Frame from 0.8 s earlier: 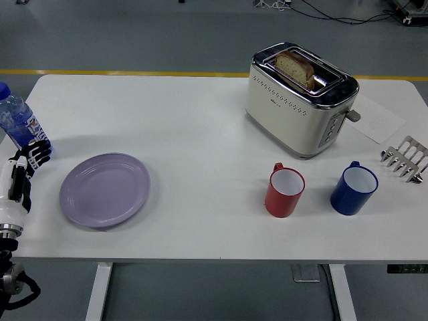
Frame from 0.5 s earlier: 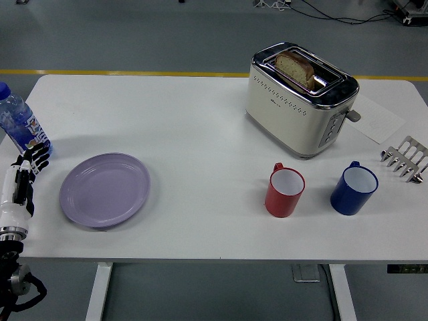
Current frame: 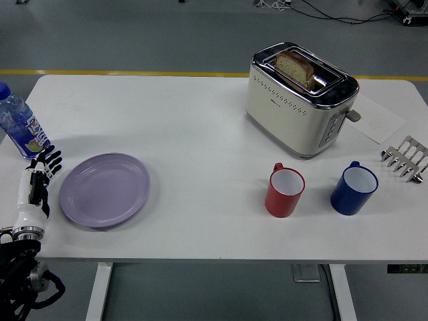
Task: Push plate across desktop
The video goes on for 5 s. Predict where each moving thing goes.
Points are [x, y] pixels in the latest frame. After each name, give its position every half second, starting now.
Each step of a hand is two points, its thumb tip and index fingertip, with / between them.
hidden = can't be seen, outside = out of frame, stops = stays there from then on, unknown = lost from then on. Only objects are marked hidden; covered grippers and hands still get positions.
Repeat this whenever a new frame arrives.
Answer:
purple plate: [105, 190] [105, 190] [118, 185] [133, 181] [155, 177] [174, 179] [192, 184] [203, 186] [206, 188] stops
black and white robot hand: [41, 154]/[53, 146] [51, 151]/[63, 144] [67, 149]/[79, 142] [84, 145]/[97, 139] [107, 139]/[121, 134] [129, 139]/[142, 134] [147, 141]/[161, 137] [160, 141]/[174, 138] [160, 138]/[175, 135] [146, 129]/[162, 126] [91, 106]/[113, 103]

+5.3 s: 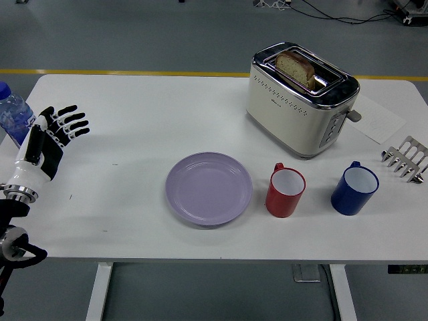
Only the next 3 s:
black and white robot hand: [51, 108]/[76, 107] [0, 114]/[17, 111] [3, 124]/[28, 120] [12, 129]/[38, 127] [1, 126]/[28, 122] [0, 127]/[22, 123] [0, 128]/[23, 124]

